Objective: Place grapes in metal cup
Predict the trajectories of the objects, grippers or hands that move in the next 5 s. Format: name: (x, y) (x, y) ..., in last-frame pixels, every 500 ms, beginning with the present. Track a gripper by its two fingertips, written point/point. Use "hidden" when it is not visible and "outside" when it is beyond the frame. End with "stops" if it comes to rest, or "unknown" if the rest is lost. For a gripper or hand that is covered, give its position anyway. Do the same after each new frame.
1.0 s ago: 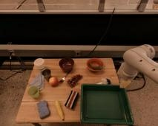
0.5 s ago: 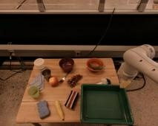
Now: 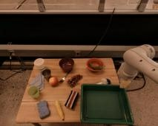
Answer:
bunch of red grapes: (75, 80) (75, 80) (75, 80) (75, 80) (75, 80) (75, 80) (75, 80) (75, 80) (74, 81) (74, 81) (72, 77)
robot's right gripper: (121, 89)/(117, 75) (121, 89)/(117, 75) (121, 89)/(116, 75) (106, 88)/(100, 74) (88, 86)/(82, 74) (77, 83)/(70, 73) (77, 83)/(71, 74) (78, 83)/(73, 74) (78, 82)/(75, 78) (77, 80)/(76, 79) (74, 75)/(73, 75)

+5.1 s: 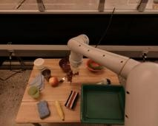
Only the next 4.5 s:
bunch of red grapes: (72, 75) (63, 72) (53, 71) (48, 72) (47, 72) (47, 69) (47, 67) (47, 68) (47, 70) (48, 72)
robot's right gripper: (73, 74)/(73, 73) (64, 68)/(63, 67) (55, 69)/(54, 68) (47, 71)/(47, 70) (47, 70)/(47, 70) (49, 67)/(49, 66) (49, 65)/(48, 64) (51, 69)/(46, 62) (53, 72)/(44, 60) (51, 72)/(43, 60)

